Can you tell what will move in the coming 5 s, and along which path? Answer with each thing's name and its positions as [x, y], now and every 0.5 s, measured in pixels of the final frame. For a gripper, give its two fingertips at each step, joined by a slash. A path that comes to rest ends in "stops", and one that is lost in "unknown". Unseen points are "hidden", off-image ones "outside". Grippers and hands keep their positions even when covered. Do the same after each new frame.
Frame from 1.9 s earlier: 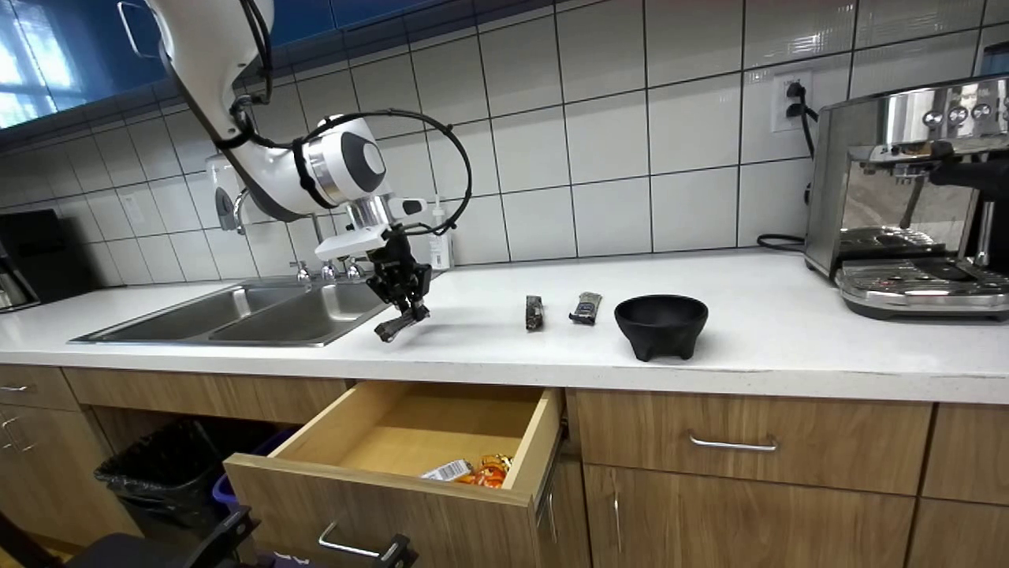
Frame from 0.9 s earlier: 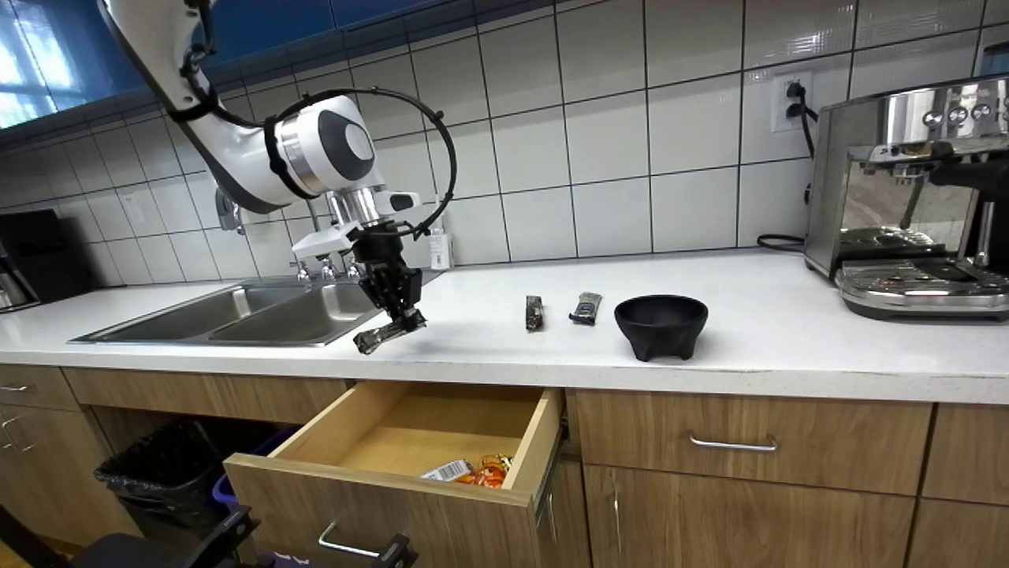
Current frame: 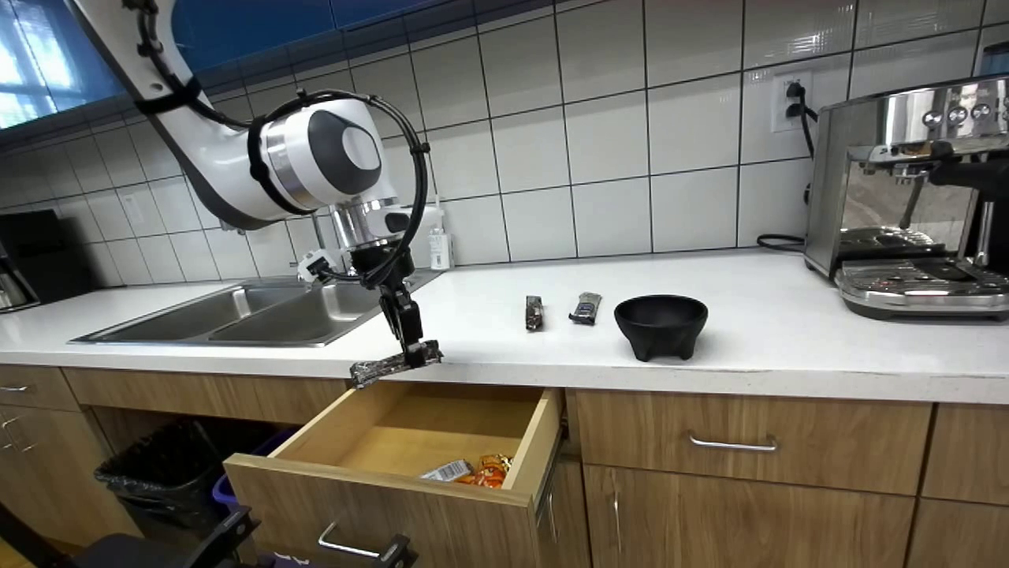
silver-black wrapped snack bar: [396, 363] [402, 386] [412, 408] [425, 434] hidden hidden hidden hidden hidden hidden hidden
gripper: [419, 365]/[414, 362] [424, 391]/[421, 386] [434, 409]/[434, 402] [444, 441]/[445, 433] [447, 462]/[450, 443] [438, 445]/[443, 415] [433, 411]/[435, 383] [433, 383]/[431, 359] [457, 348]/[448, 331] [488, 326]/[472, 313] [515, 311]/[495, 303]

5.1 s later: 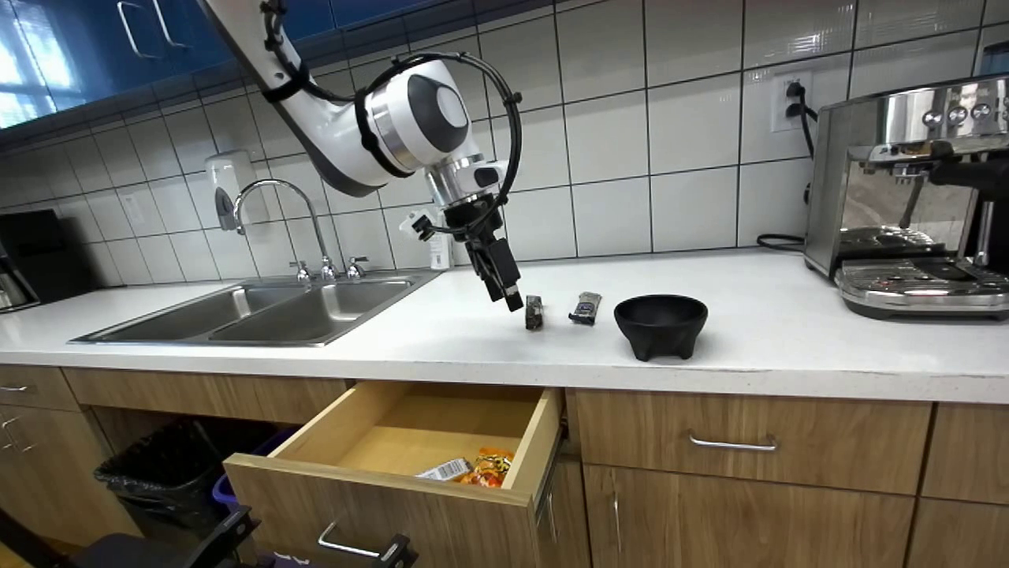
gripper: [519, 308]/[498, 301] [532, 302]/[508, 299] [530, 306]/[505, 304] [525, 304]/[500, 303] [531, 301]/[506, 300] [544, 297]/[516, 297] [559, 298]/[526, 299] [562, 301]/[526, 304] [562, 302]/[525, 306] stops

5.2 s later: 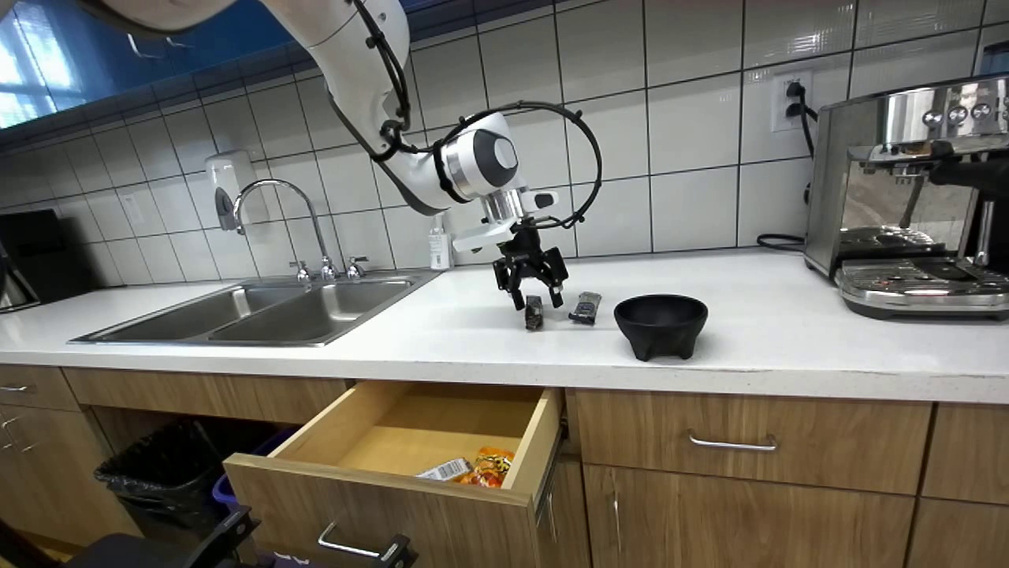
dark brown wrapped candy bar: [534, 312] [534, 312] [535, 312] [535, 312] [534, 308] [530, 304] [521, 302] [505, 305] [488, 313] [473, 322] [460, 336]
gripper: [559, 307]/[523, 310] [556, 308]/[520, 309] [556, 310]/[523, 311] [547, 316]/[534, 316] [544, 315]/[537, 315] [542, 308]/[535, 308] [531, 306]/[525, 306] [514, 311]/[509, 310] [498, 319]/[494, 318] [480, 331]/[477, 328] [466, 345]/[464, 342]

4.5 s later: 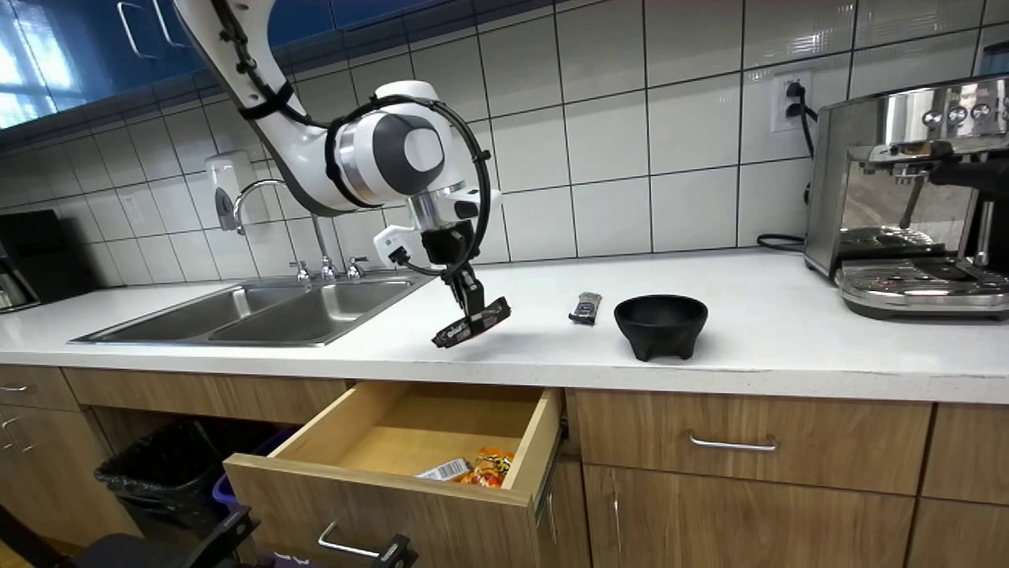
dark brown wrapped candy bar: [471, 323] [460, 337] [450, 357] [440, 377] [439, 396] [446, 413] [453, 433] [462, 435] stops
gripper: [479, 332]/[476, 329] [465, 347]/[464, 343] [448, 363]/[448, 358] [436, 391]/[437, 386] [441, 411]/[442, 406] [450, 429]/[452, 424] [453, 435]/[455, 431] [448, 445]/[458, 426] [442, 447]/[458, 416] [441, 431]/[456, 398] [447, 401]/[458, 368]

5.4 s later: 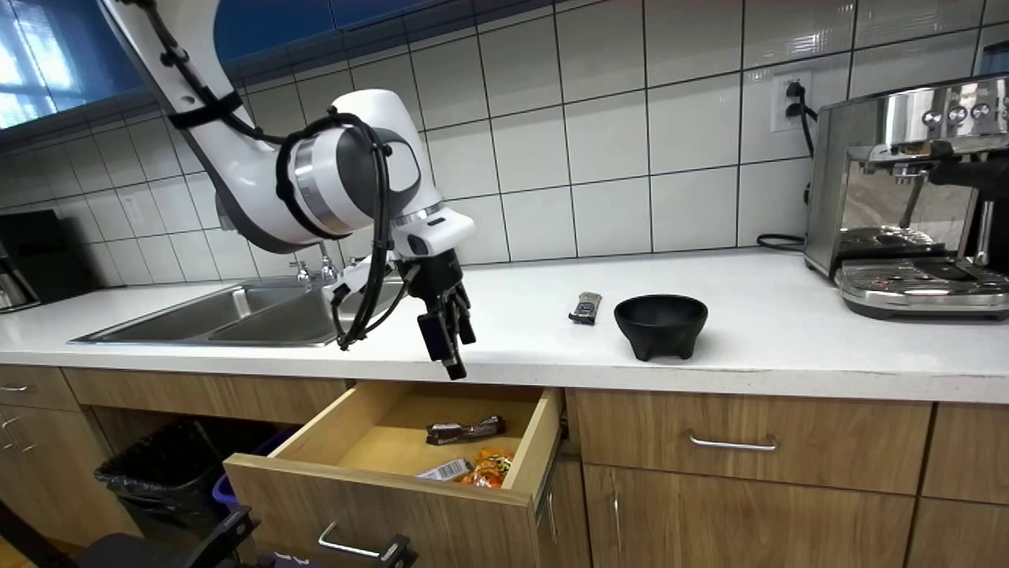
gripper: [461, 376]/[467, 344] [494, 348]/[489, 322] [528, 315]/[514, 297] [560, 302]/[539, 290] [582, 293]/[558, 286] [597, 289]/[571, 285] [604, 292]/[576, 288] [605, 296]/[574, 294] [609, 306]/[576, 303] stops

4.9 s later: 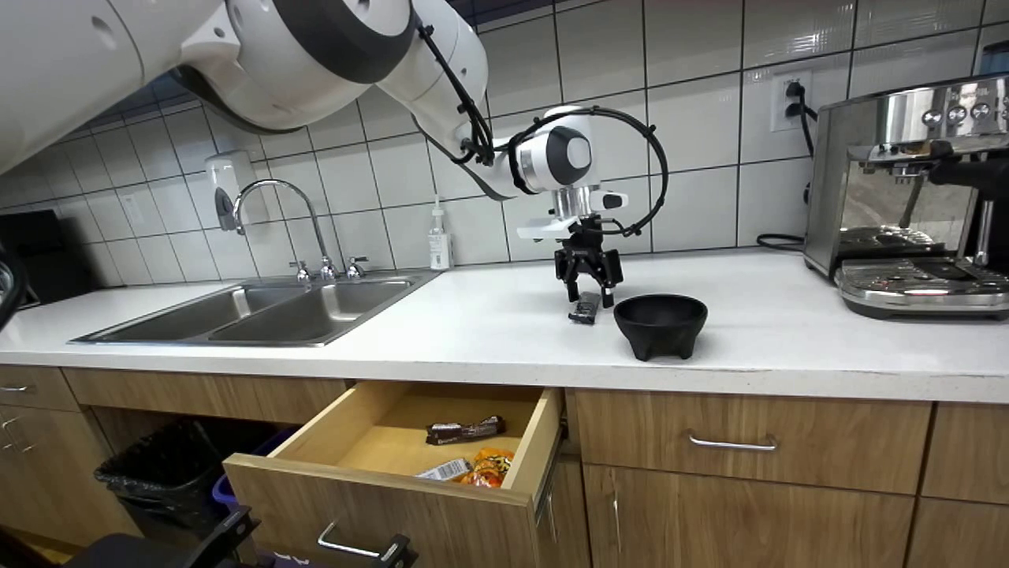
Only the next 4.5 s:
dark gray wrapped snack bar: [587, 308] [585, 307] [584, 303] [576, 294] [563, 289] [544, 290] [523, 300] [503, 314] [484, 329] [464, 344]
gripper: [610, 308]/[576, 303] [601, 309]/[581, 306] [596, 307]/[585, 306] [590, 297]/[579, 295] [577, 289]/[567, 287] [557, 292]/[547, 290] [535, 302]/[527, 298] [514, 313]/[507, 308] [493, 328]/[488, 322] [476, 348]/[473, 341]

